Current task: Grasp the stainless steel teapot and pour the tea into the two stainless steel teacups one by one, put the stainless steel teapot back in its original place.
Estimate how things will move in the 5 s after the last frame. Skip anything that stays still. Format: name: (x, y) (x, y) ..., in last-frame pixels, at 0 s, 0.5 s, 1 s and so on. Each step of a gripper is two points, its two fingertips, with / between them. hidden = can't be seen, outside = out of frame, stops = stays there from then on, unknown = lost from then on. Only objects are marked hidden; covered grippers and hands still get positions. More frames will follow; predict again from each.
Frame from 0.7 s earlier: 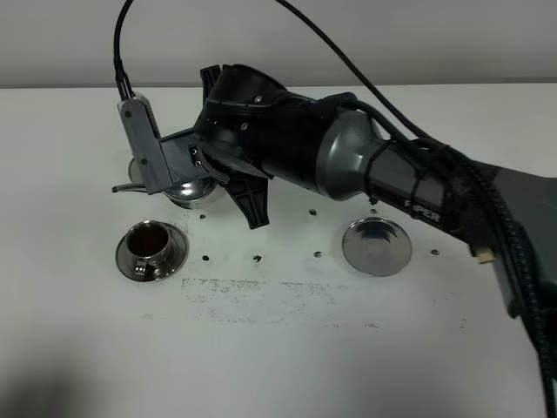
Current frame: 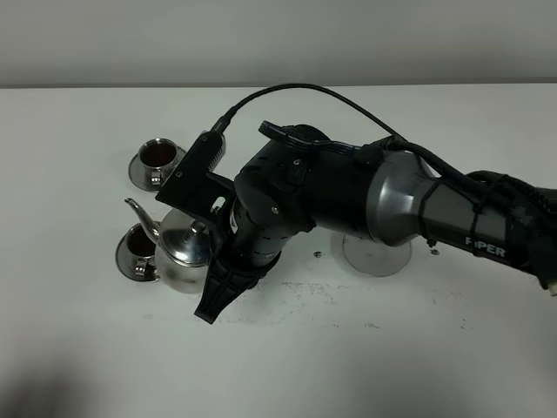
stainless steel teapot: (184, 250) (222, 241) (261, 231) (344, 216) (377, 218) (379, 225) (379, 224) (379, 226) stops
black robot gripper: (218, 279)/(228, 267) (254, 270)/(265, 259) (291, 262)/(302, 251) (373, 252)/(383, 242) (406, 259)/(417, 250) (406, 265)/(419, 257) (406, 265)/(418, 257) (403, 268)/(420, 258) (403, 260)/(427, 247) (452, 226)/(480, 215) outside

